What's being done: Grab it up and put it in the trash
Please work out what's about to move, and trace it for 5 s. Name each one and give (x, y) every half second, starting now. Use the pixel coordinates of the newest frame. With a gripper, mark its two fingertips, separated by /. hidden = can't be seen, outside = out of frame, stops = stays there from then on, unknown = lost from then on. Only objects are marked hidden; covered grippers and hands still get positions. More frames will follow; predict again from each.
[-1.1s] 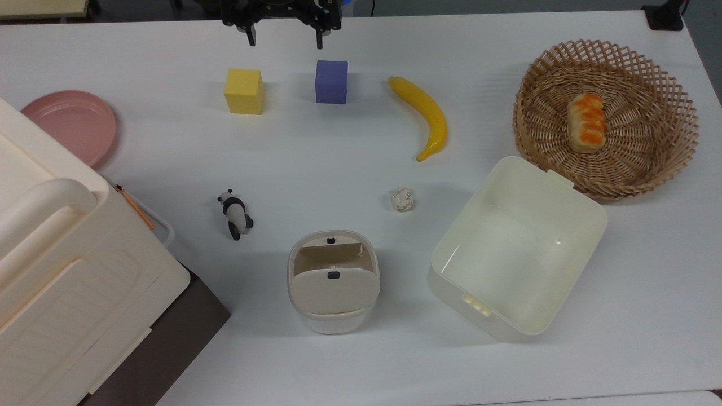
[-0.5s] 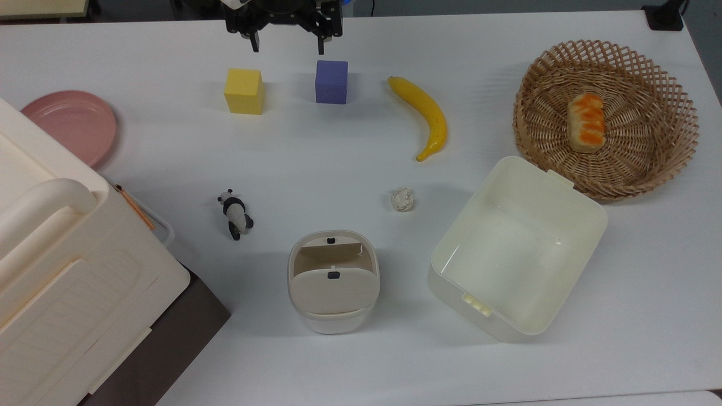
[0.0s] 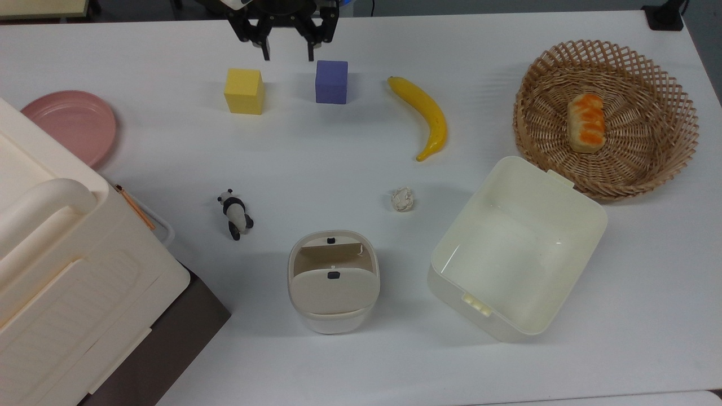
gripper: (269, 57)/(309, 57) (296, 105)/(309, 104) (314, 193)/(318, 193) (340, 269)/(343, 269) (335, 300)/(338, 300) (332, 288)/(335, 288) (315, 200)/(363, 200) (360, 153)/(419, 143) (383, 181)/(429, 168) (383, 189)/(423, 178) (390, 204)/(420, 196)

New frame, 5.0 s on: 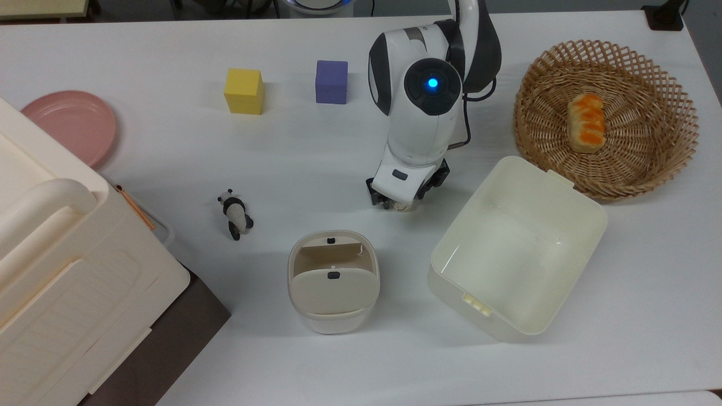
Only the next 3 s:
crumpled white paper ball: (403, 200) (406, 201) (399, 189) (350, 189) (304, 220) hidden hidden
gripper: (389, 204)/(420, 195) (400, 207)/(417, 202) (397, 192)/(411, 188) (343, 193)/(360, 191) (294, 224)/(314, 223) (300, 250)/(336, 251) (286, 215)/(352, 217)

